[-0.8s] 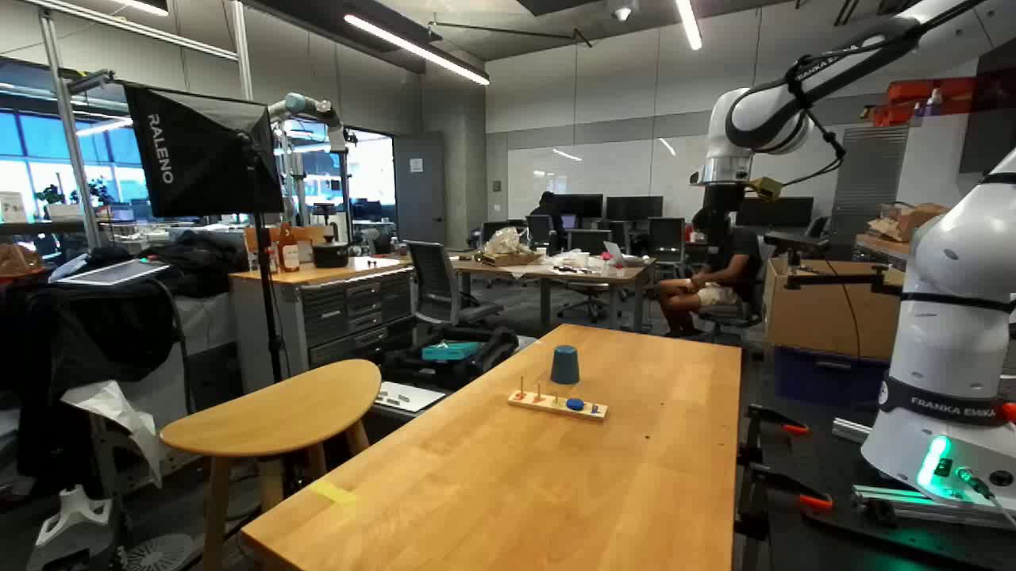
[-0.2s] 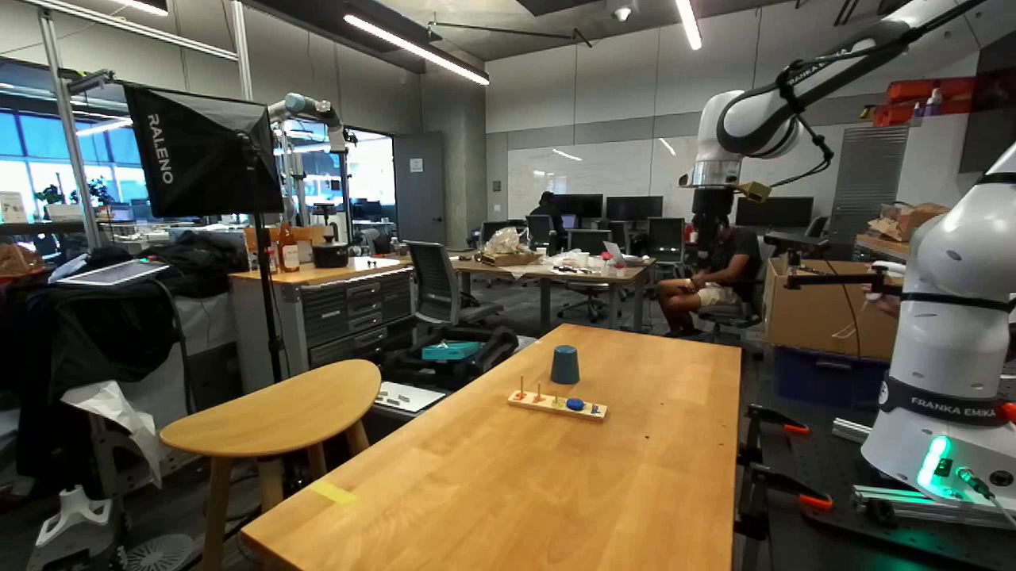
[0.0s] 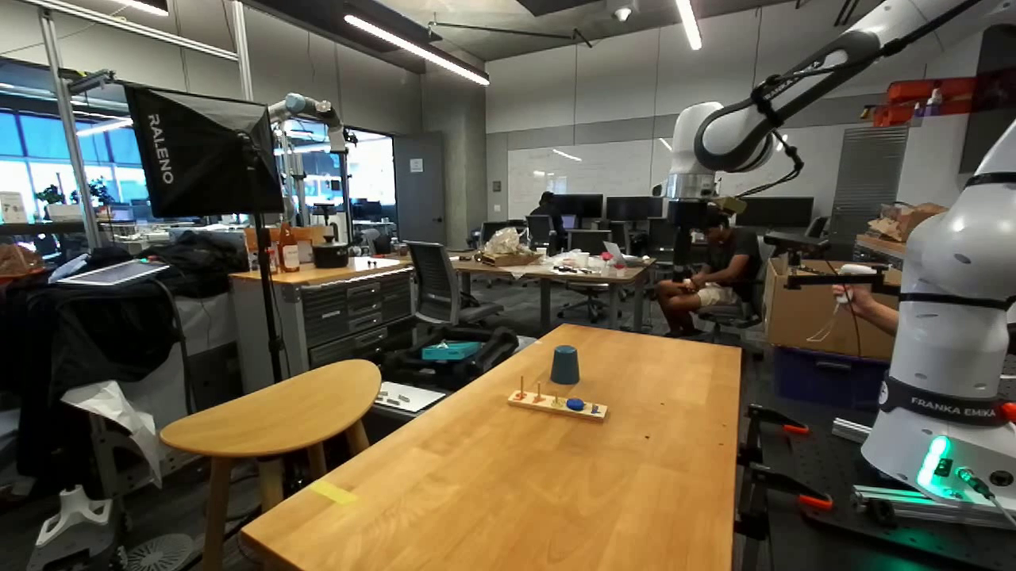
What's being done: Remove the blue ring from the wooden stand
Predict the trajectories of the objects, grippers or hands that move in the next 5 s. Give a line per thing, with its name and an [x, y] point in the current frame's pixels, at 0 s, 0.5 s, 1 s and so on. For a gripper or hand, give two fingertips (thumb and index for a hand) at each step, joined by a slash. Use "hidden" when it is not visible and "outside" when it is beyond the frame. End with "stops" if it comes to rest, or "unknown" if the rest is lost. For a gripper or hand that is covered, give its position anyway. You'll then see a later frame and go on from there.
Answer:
blue ring: [575, 404] [575, 404] [575, 404] [575, 404] [575, 404] [575, 404] [575, 404] [575, 405] [575, 406] [575, 399] [584, 384]
white VR controller: [851, 279] [814, 291] [810, 307] [814, 321] [809, 329] [801, 327] [804, 325] [807, 324] [809, 324] [823, 310] [829, 318]
human hand: [843, 287]/[837, 298] [807, 295]/[799, 304] [799, 312]/[793, 321] [803, 321]/[797, 332] [798, 328]/[791, 339] [791, 327]/[783, 336] [795, 330]/[788, 338] [797, 329]/[790, 336] [800, 327]/[792, 335] [812, 310]/[805, 319] [821, 318]/[815, 329]
gripper: [678, 275]/[677, 282] [617, 320]/[618, 332] [582, 351]/[582, 366] [576, 375]/[576, 392] [579, 385]/[580, 405] [583, 392]/[583, 413] [575, 392]/[573, 412] [574, 399]/[572, 414] [575, 402]/[573, 411] [575, 395]/[573, 404] [586, 379]/[582, 387]

